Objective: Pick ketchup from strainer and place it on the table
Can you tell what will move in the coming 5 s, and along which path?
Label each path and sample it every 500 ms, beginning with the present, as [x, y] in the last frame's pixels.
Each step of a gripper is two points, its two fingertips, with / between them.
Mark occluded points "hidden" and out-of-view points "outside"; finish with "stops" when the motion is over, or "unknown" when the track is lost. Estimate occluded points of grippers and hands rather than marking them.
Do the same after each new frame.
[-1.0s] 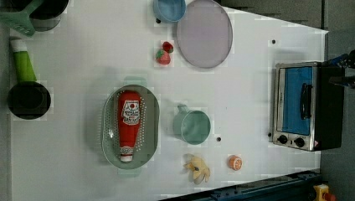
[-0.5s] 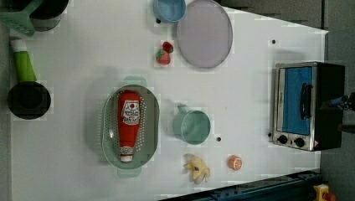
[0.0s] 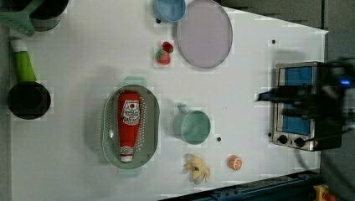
red ketchup bottle: [129, 123] [129, 123] [129, 123] [130, 124] [134, 123] [133, 125] [153, 127] [190, 106] [222, 101] [251, 103] [253, 105]
green oval strainer: [130, 127] [130, 127] [130, 127] [132, 127] [136, 126] [138, 127] stops
black robot gripper: [256, 98]/[279, 110] [176, 119]/[193, 120] [140, 122]/[151, 127] [128, 129]/[145, 130] [124, 125]/[144, 125] [123, 124]/[142, 124] [142, 125]/[162, 126] [178, 102]/[202, 105] [211, 97]/[233, 102] [244, 97]/[261, 107] [247, 98]/[263, 110]

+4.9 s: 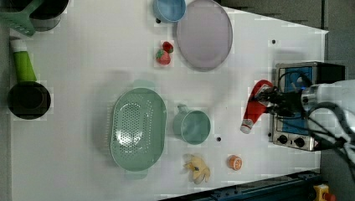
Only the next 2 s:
red ketchup bottle: [257, 104] [239, 106] [227, 106] stops
black robot gripper: [250, 98]/[266, 110] [236, 99]/[251, 111] [237, 95]/[253, 108] [296, 69]/[308, 89] outside

